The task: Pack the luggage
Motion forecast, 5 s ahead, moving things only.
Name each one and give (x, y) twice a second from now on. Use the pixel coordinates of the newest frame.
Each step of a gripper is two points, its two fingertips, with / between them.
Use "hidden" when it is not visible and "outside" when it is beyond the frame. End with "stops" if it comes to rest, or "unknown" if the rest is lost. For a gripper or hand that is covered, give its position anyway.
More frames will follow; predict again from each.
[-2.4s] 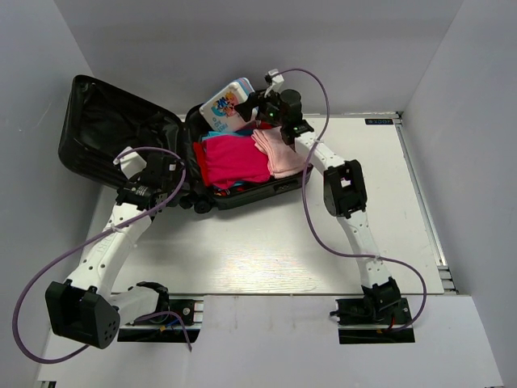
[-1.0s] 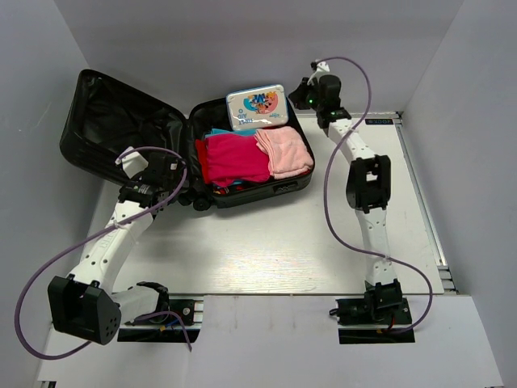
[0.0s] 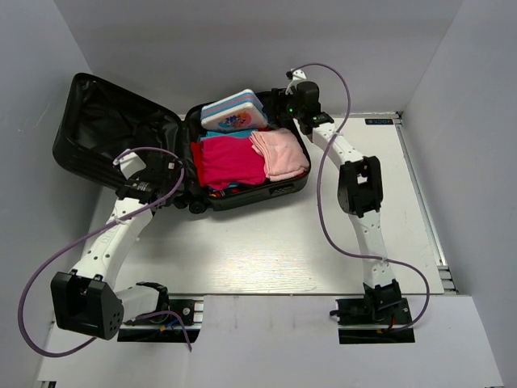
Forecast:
black hard-shell suitcase: (181, 146) (181, 146) (181, 146) (181, 146) (182, 142) (185, 137) (227, 137) (250, 146) stops
white first aid kit: (234, 112) (236, 123) (235, 123) (235, 123) (238, 124) (244, 126) (254, 129) hidden hidden hidden hidden
folded light pink towel: (280, 154) (280, 154) (280, 154) (280, 154) (280, 157) (279, 163) (277, 171) hidden (276, 175) stops
robot's left gripper: (141, 205)/(162, 185) (139, 205)/(160, 185) (139, 204)/(161, 184) (117, 195)/(141, 174) (90, 183)/(111, 163) (101, 162)/(101, 161) (163, 151)/(178, 152) (263, 222)/(276, 251) (171, 177)/(202, 178) (140, 173)/(160, 161) (180, 176)/(196, 167)
robot's right gripper: (263, 109)/(279, 107) (266, 109)/(281, 107) (249, 121)/(258, 118) (265, 107)/(284, 105) (287, 126)/(305, 126) (298, 146)/(298, 146) (287, 154)/(305, 156) (365, 170)/(390, 184) (333, 179)/(351, 184) (313, 177)/(328, 178) (305, 168)/(322, 168)

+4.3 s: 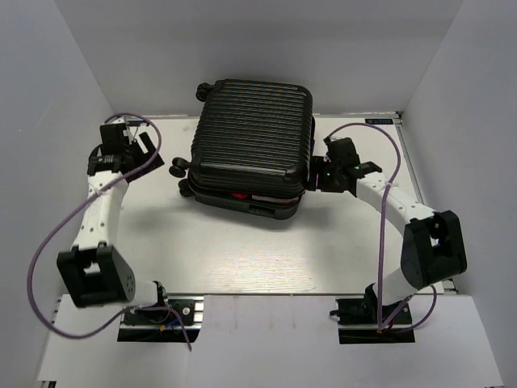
black hard-shell suitcase: (250, 149) (250, 149) (248, 150) (256, 160) (288, 167) (296, 168) (296, 168) (296, 168) (292, 164) (284, 162) (276, 167)
robot's left gripper: (137, 175)/(161, 163) (167, 172)/(184, 162) (184, 179)/(195, 174) (196, 204)/(204, 201) (241, 259)/(253, 265) (181, 218)/(209, 219) (198, 163)/(222, 174) (202, 181)/(223, 194) (213, 176)/(227, 184) (204, 191)/(220, 198) (209, 209)/(226, 217)
robot's right gripper: (308, 187)/(324, 188) (314, 164)/(331, 166) (300, 194)/(314, 189) (322, 191)/(346, 194) (379, 181)/(404, 194) (362, 214)/(384, 225) (353, 228)/(375, 238) (339, 224)/(359, 232) (339, 208)/(355, 214) (337, 167)/(352, 171) (335, 152)/(353, 154)

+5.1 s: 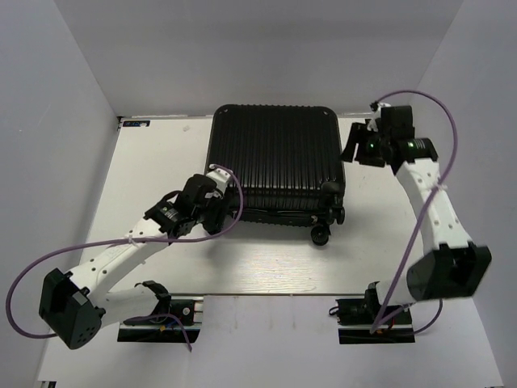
black hard-shell suitcase: (275, 167) (274, 167) (273, 166) (272, 166) (271, 166) (271, 166) (271, 165) (271, 162) (269, 156) (265, 146) (258, 140)
robot's left gripper: (209, 208)/(225, 216) (210, 202)/(226, 209) (206, 207)/(221, 210) (205, 210)/(221, 212) (207, 211)/(222, 212) (206, 213)/(221, 214) (204, 211)/(219, 213) (203, 206)/(218, 208) (196, 195)/(211, 197) (190, 178)/(203, 180) (173, 170)/(197, 174)
robot's right gripper: (341, 156)/(359, 159) (339, 207)/(349, 205) (303, 245)/(308, 238) (307, 228)/(316, 224) (303, 222)/(313, 218) (312, 217)/(312, 217) (328, 218)/(328, 218) (332, 213)/(332, 213) (335, 202)/(335, 202) (331, 168)/(331, 168) (325, 151)/(325, 151)

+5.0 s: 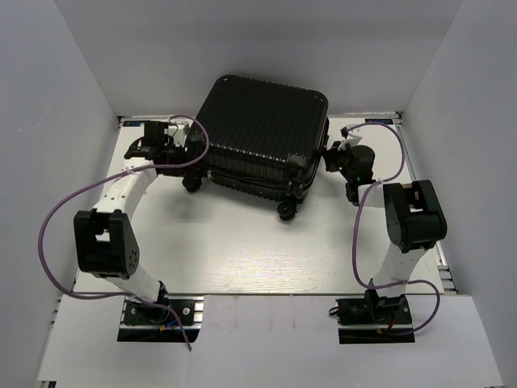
black hard-shell suitcase: (258, 140) (258, 140) (257, 140) (250, 144) (243, 148) (225, 142) (215, 138) (210, 133) (206, 129) stops
robot's left gripper: (173, 170)/(197, 174) (267, 172)/(288, 187) (294, 176)/(317, 191) (278, 184)/(292, 190) (221, 198)/(239, 202) (185, 195)/(205, 193) (166, 193)/(186, 190) (132, 172)/(151, 168) (127, 174)/(153, 169) (136, 183)/(159, 170) (139, 185)/(160, 170)
robot's right gripper: (325, 151)/(325, 151) (322, 156)/(322, 156) (323, 159)/(323, 159) (324, 160)/(324, 160) (327, 155)/(327, 155) (306, 150)/(306, 150) (287, 137)/(287, 137) (277, 150)/(277, 150) (276, 148)/(276, 148) (270, 119)/(270, 119) (267, 104)/(267, 104)

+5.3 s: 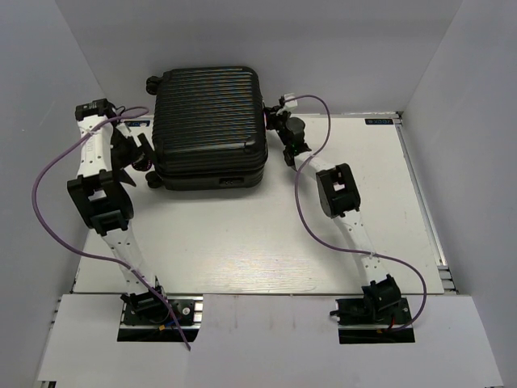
black hard-shell suitcase: (208, 129) (209, 129) (211, 129) (221, 129) (223, 131) (223, 132) (222, 132) (225, 130) (242, 135) (250, 150) (252, 154)
robot's left gripper: (137, 184)/(160, 170) (138, 180)/(160, 170) (130, 168)/(158, 164) (146, 166)/(171, 159) (161, 161)/(174, 146) (169, 180)/(173, 156) (163, 173)/(164, 150) (165, 161)/(166, 144) (183, 149)/(189, 140) (190, 159)/(198, 154) (171, 149)/(183, 141)
robot's right gripper: (266, 108)/(266, 108) (267, 113)/(267, 113) (267, 114)/(267, 114) (273, 115)/(273, 115) (275, 116)/(275, 116) (275, 117)/(275, 117) (276, 118)/(276, 118) (278, 120)/(278, 120) (303, 136)/(303, 136) (315, 178)/(315, 178) (317, 175)/(317, 175)

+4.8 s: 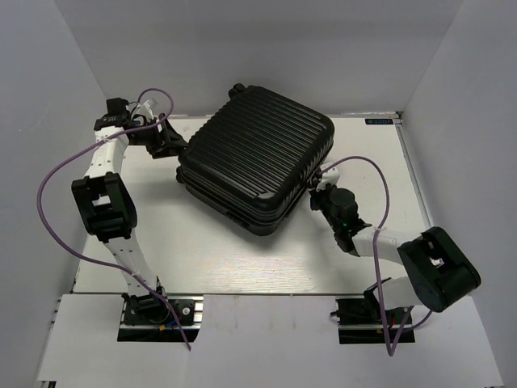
black hard-shell suitcase: (254, 158) (250, 151) (245, 152) (243, 152) (243, 152) (243, 152) (242, 152) (240, 151) (236, 149) (234, 150) (233, 154)
robot's left gripper: (178, 154)/(188, 146) (170, 148)/(182, 140) (164, 143)/(176, 136) (162, 142)/(173, 135) (162, 142)/(173, 135) (162, 142)/(173, 135) (161, 143)/(172, 136) (159, 144)/(170, 137) (158, 142)/(170, 135) (154, 142)/(167, 135) (144, 142)/(166, 135)
robot's right gripper: (310, 184)/(310, 184) (322, 167)/(322, 167) (342, 139)/(342, 139) (312, 164)/(322, 160) (301, 174)/(311, 169) (304, 168)/(305, 168) (315, 161)/(315, 161) (318, 142)/(318, 142) (304, 133)/(304, 133) (288, 117)/(288, 117) (301, 107)/(321, 101)

